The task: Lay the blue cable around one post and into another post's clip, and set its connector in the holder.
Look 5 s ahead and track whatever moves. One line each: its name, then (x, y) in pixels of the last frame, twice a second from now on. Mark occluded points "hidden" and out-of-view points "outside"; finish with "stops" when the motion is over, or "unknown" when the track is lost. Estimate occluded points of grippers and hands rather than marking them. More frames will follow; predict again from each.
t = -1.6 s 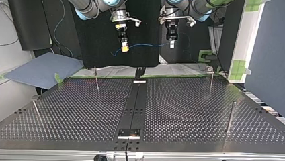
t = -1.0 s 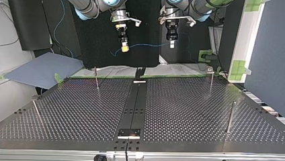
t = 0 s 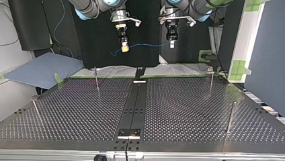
blue cable: (161, 45) (161, 45) (161, 45) (161, 45) (161, 45) (161, 44) (161, 44) (161, 44) (161, 47) (161, 55) (161, 63)
robot's left gripper: (172, 47) (172, 47) (172, 47) (172, 47) (172, 47) (171, 46) (167, 43) (166, 45) (172, 47) (176, 56) (183, 65)
robot's right gripper: (125, 49) (125, 49) (125, 49) (125, 49) (125, 49) (126, 48) (126, 42) (128, 44) (129, 51) (127, 60) (120, 67)

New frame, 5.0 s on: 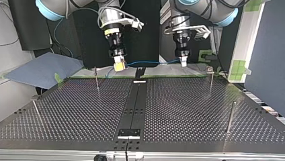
blue cable: (161, 63) (164, 66) (171, 70) (182, 72) (191, 78) (204, 89) (215, 99) (217, 103) (214, 106) (209, 109) (206, 108)
robot's left gripper: (183, 65) (195, 69) (208, 75) (219, 83) (239, 94) (264, 106) outside outside (281, 127) (272, 127) (256, 124)
robot's right gripper: (120, 67) (122, 70) (126, 76) (137, 74) (149, 78) (155, 86) (159, 96) (158, 103) (158, 104) (153, 108) (152, 107)

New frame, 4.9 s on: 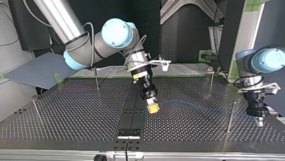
blue cable: (207, 108) (201, 110) (199, 109) (198, 108) (199, 106) (199, 105) (198, 104) (194, 103) (189, 99) (184, 95) (180, 92)
robot's left gripper: (260, 125) (251, 123) (248, 123) (248, 123) (251, 122) (250, 122) (249, 119) (247, 118) (246, 118) (244, 118) (243, 118)
robot's right gripper: (153, 106) (148, 108) (144, 107) (143, 103) (149, 100) (150, 99) (150, 99) (143, 95) (141, 86) (134, 80) (126, 73)

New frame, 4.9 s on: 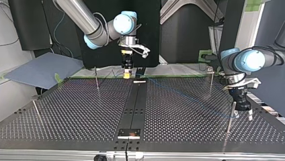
blue cable: (180, 93) (178, 89) (175, 85) (170, 78) (167, 74) (166, 78) (166, 83) (166, 88) (165, 90) stops
robot's left gripper: (244, 118) (243, 118) (242, 118) (242, 118) (242, 118) (242, 118) (241, 117) (241, 117) (240, 117) (238, 117) (237, 117)
robot's right gripper: (128, 75) (123, 67) (114, 59) (109, 45) (100, 35) (96, 33) (93, 41) (84, 54) (75, 58) (67, 60) (70, 59)

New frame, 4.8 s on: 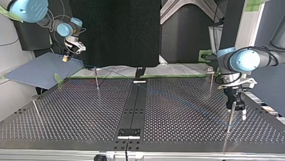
blue cable: (163, 92) (165, 90) (167, 88) (170, 88) (170, 88) stops
robot's left gripper: (238, 117) (237, 117) (238, 116) (234, 111) (228, 101) (227, 92) (229, 87) (227, 81) (219, 73) (215, 69) (221, 75)
robot's right gripper: (66, 59) (74, 61) (79, 63) (85, 63) (87, 63) (87, 63) (88, 63) stops

